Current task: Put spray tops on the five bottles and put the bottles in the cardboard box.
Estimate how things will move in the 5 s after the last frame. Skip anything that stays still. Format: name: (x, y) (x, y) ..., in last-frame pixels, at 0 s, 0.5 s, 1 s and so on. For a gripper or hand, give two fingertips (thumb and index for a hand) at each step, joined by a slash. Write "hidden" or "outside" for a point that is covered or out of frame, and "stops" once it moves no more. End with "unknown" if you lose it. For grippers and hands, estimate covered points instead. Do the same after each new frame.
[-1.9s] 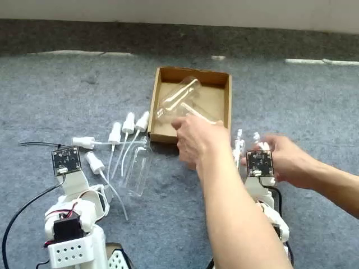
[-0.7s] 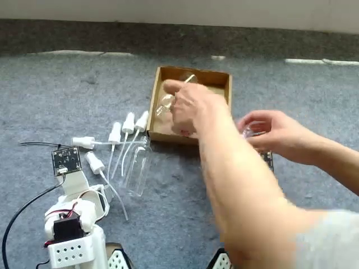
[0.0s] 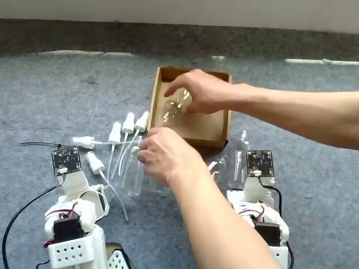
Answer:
clear plastic bottle: (179, 103) (197, 82) (190, 139) (186, 174) stops
hand on the left: (163, 138)/(140, 146) (190, 89)/(174, 76) (271, 177)/(258, 190) outside outside outside outside outside outside outside outside
hand on the right: (188, 109)/(165, 94) (195, 87)/(205, 54) (265, 138)/(266, 112) outside outside outside outside outside outside outside outside

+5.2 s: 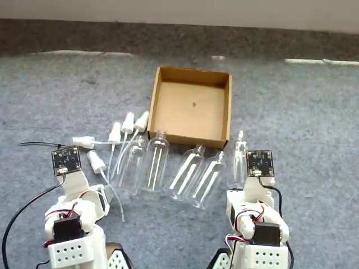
clear plastic bottle: (239, 160) (239, 160) (239, 160) (239, 160) (239, 160) (239, 160) (240, 160) (242, 159) (244, 159) (246, 157) (248, 156)
right gripper: (245, 189)/(253, 189) (245, 189)/(253, 189) (245, 189)/(253, 189) (245, 189)/(253, 189) (245, 189)/(253, 189) (245, 189)/(253, 189) (241, 176)/(253, 176) (237, 160)/(253, 158) (232, 143)/(253, 141) (232, 142)/(255, 140) (234, 144)/(258, 143)

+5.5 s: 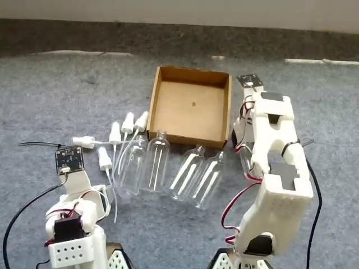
clear plastic bottle: (156, 162) (156, 162) (156, 162) (156, 162) (156, 162) (156, 162) (156, 162) (157, 163) (161, 167) (164, 170) (163, 170)
white spray top: (98, 143) (98, 143) (98, 143) (98, 143) (98, 143) (98, 143) (98, 143) (98, 143) (98, 144) (96, 149) (91, 156)
white spray top: (108, 175) (104, 176) (99, 177) (96, 178) (96, 178) (96, 178) (96, 178) (96, 176) (98, 168) (99, 164) hidden
left gripper: (89, 191)/(97, 189) (87, 180)/(96, 179) (86, 170)/(95, 170) (85, 162)/(94, 163) (86, 162)/(95, 163) (86, 158)/(96, 160) (85, 140)/(97, 142) (87, 127)/(100, 128) (102, 131)/(114, 131) (105, 108)/(116, 108) (96, 43)/(109, 44)
right gripper: (235, 147)/(261, 146) (250, 151)/(275, 152) (265, 156)/(288, 158) (278, 160)/(299, 162) (278, 158)/(299, 161) (278, 152)/(299, 155) (284, 141)/(305, 144) (286, 132)/(308, 135) (276, 134)/(299, 135) (266, 129)/(290, 128) (240, 106)/(265, 102)

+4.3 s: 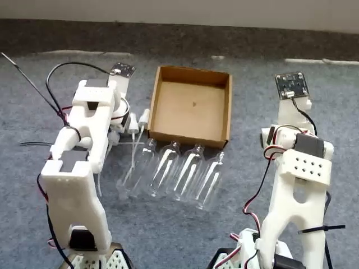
clear plastic bottle: hidden hidden (223, 89) (192, 127) (190, 135) (190, 135) (190, 135) (190, 135) (199, 133) (204, 133) (204, 134)
white spray top: (99, 144) (91, 156) (92, 157) (92, 157) hidden hidden hidden hidden (92, 157) (92, 157) hidden
white spray top: (99, 164) hidden (92, 177) (92, 177) hidden hidden hidden hidden hidden hidden hidden
white spray top: (111, 145) hidden (111, 38) (143, 44) (183, 53) (189, 57) (181, 55) (188, 70) (200, 88) (206, 105) (205, 109)
left gripper: (111, 133)/(122, 132) (96, 71)/(107, 72) (94, 1)/(113, 2) (131, 4)/(156, 7) (177, 12)/(203, 17) (186, 16)/(211, 23) (176, 15)/(201, 21) (186, 35)/(209, 43) (195, 62)/(215, 69) (200, 86)/(219, 91) (171, 67)/(208, 75)
right gripper: (270, 135)/(294, 134) (260, 121)/(284, 119) (210, 84)/(236, 77) (174, 122)/(199, 108) (174, 129)/(198, 116) (174, 129)/(198, 116) (174, 129)/(198, 116) (174, 129)/(198, 116) (183, 124)/(209, 114) (187, 122)/(214, 114) (188, 120)/(215, 113)

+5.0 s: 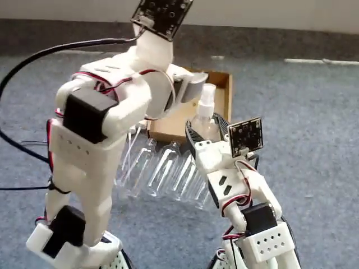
clear plastic bottle: (204, 134) (205, 132) (205, 130) (206, 128) (208, 109) (190, 84) (176, 74) (171, 74) stops
white spray top: (205, 109) (206, 109) (208, 110) (209, 111) (213, 90) (193, 65) (176, 56) (171, 56) stops
left gripper: (171, 67)/(208, 75) (172, 71)/(207, 80) (173, 75)/(206, 84) (174, 80)/(205, 89) (93, 71)/(131, 80) (72, 133)/(102, 139) (75, 163)/(99, 169) (79, 166)/(102, 171) (81, 168)/(103, 174) stops
right gripper: (188, 120)/(215, 113) (189, 118)/(217, 111) (189, 115)/(218, 109) (190, 113)/(220, 107) (194, 94)/(222, 90) (178, 70)/(203, 66) (163, 61)/(187, 56) (158, 59)/(182, 55) (154, 58)/(179, 54) (155, 58)/(181, 53) (156, 59)/(182, 55)

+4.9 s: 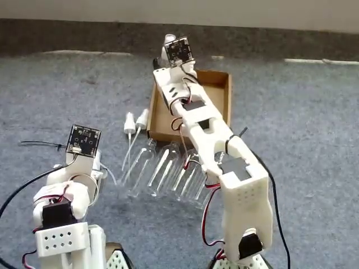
clear plastic bottle: (209, 182) (209, 182) (209, 182) (209, 182) (209, 182) (209, 184) (210, 185) (210, 188) (209, 192) (209, 197) (215, 207)
white spray top: (169, 57) hidden hidden hidden hidden hidden hidden (174, 61) stops
right gripper: (155, 59)/(181, 54) (158, 59)/(184, 55) (156, 40)/(183, 36) (154, 21)/(182, 17) (157, 16)/(186, 12) (178, 69)/(205, 65) (199, 121)/(225, 117) (215, 165)/(239, 161) (208, 173)/(232, 169) (202, 181)/(226, 176) (203, 195)/(225, 189)

